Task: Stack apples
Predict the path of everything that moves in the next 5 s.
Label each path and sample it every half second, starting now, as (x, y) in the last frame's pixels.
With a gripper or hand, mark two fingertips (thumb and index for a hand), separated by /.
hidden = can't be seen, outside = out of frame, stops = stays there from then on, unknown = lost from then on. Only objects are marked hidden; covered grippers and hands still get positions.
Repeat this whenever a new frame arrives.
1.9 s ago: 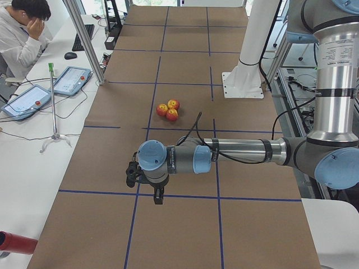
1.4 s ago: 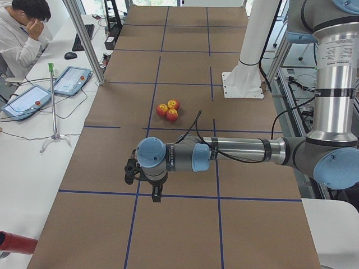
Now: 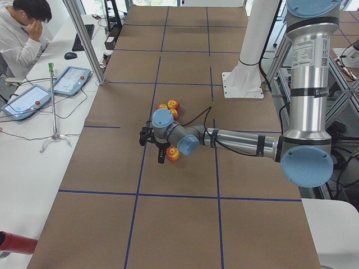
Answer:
red-yellow apple: (173, 154) (173, 154) (173, 153) (170, 142) (167, 130) (164, 119) (169, 104) stops
black robot gripper: (161, 163)/(162, 155) (167, 162)/(168, 153) (173, 159)/(173, 150) (171, 148)/(171, 139) (168, 137)/(168, 128) (166, 125)/(166, 117) (172, 110)/(172, 102) stops
person's hand: (34, 22)/(39, 21) (43, 29)/(48, 27) (51, 35)/(56, 33) (44, 28)/(50, 26) (38, 22)/(45, 19) (32, 16)/(39, 12) (34, 18)/(40, 14) stops

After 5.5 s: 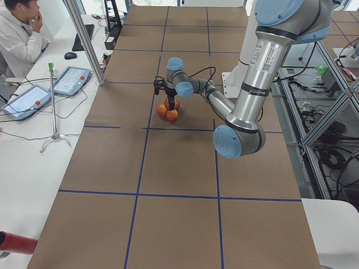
black robot gripper: (172, 109)/(172, 102) (169, 109)/(169, 103) (166, 109)/(167, 103) (162, 149)/(164, 141) (157, 197)/(160, 188) (152, 200)/(155, 191) (147, 197)/(149, 188) (145, 196)/(148, 187) (148, 198)/(150, 189) stops
person's hand: (35, 18)/(40, 13) (36, 18)/(40, 13) (37, 19)/(41, 14) (42, 23)/(46, 19) (49, 27)/(53, 25) (42, 25)/(47, 23) (35, 22)/(40, 21) (31, 21)/(36, 19) (32, 20)/(38, 17) stops

